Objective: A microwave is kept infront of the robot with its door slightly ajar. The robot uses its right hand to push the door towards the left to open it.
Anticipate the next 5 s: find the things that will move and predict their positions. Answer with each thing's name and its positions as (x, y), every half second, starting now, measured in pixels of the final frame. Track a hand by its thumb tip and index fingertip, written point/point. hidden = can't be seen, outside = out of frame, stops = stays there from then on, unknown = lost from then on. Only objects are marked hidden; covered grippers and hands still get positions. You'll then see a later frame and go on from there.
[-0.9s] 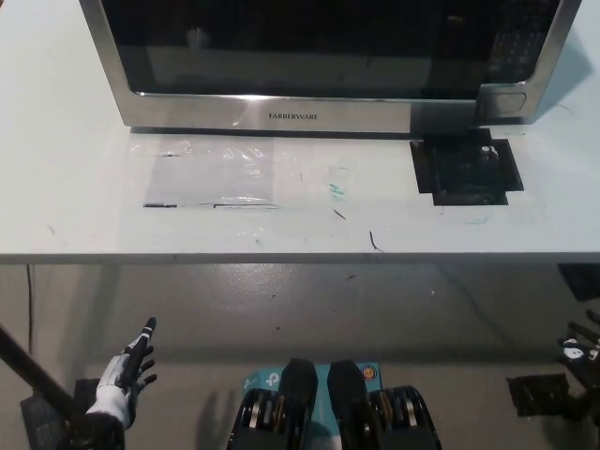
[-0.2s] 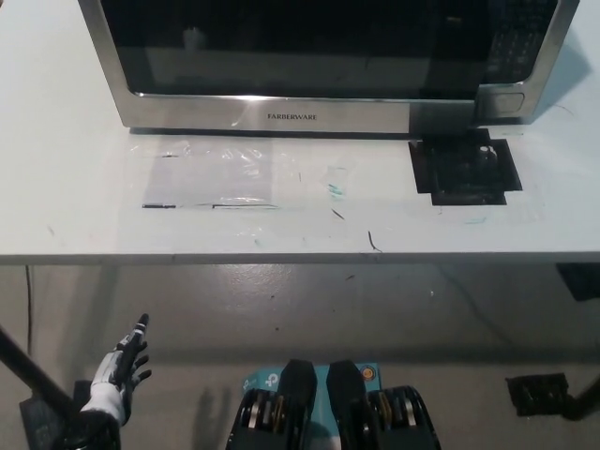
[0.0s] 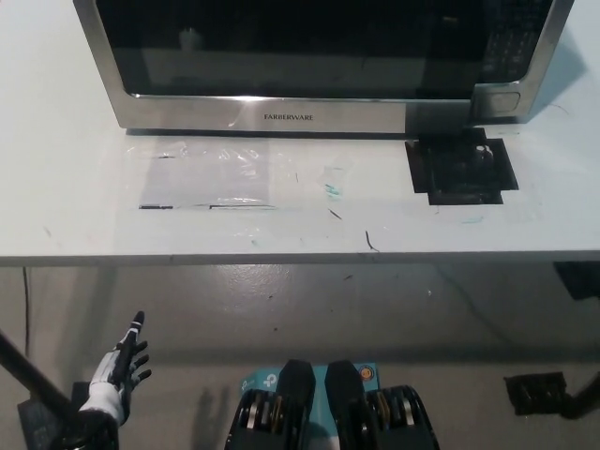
black and steel microwave door: (289, 54) (289, 54) (289, 54) (289, 54) (289, 54) (289, 54) (287, 54) (286, 60) (287, 74) (286, 98) (272, 124)
left robot hand: (141, 312)/(140, 330) (136, 311)/(134, 328) (132, 310)/(130, 328) (137, 319)/(134, 335) (137, 324)/(134, 340) (136, 326)/(134, 343) (140, 334)/(139, 349) (139, 344)/(137, 359) (138, 350)/(135, 366) (138, 353)/(135, 369) (137, 357)/(135, 373)
right robot hand: outside outside outside outside (541, 92)/(573, 25) (497, 56)/(534, 3) (495, 46)/(529, 2) (482, 70)/(517, 19) (464, 115)/(502, 54) (444, 183)/(481, 117) (417, 253)/(438, 187)

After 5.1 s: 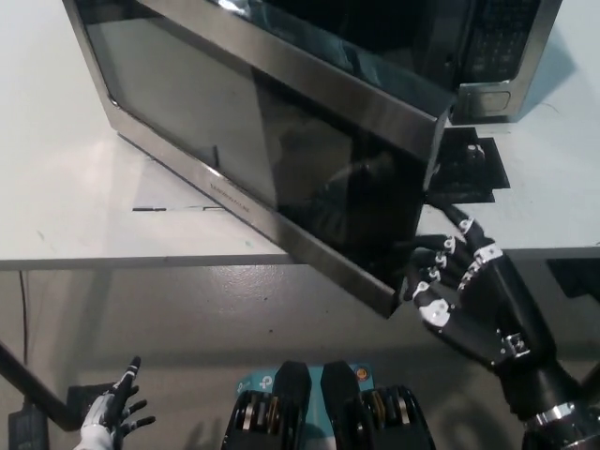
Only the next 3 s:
black and steel microwave door: (266, 128) (238, 154) (207, 169) (190, 175) (191, 174) (198, 171) (202, 170)
right robot hand: (410, 266)/(427, 199) (368, 303)/(368, 243) (460, 307)/(466, 247) (563, 359)/(580, 318) (581, 416)/(596, 379) (572, 387)/(589, 374) (571, 384)/(587, 372)

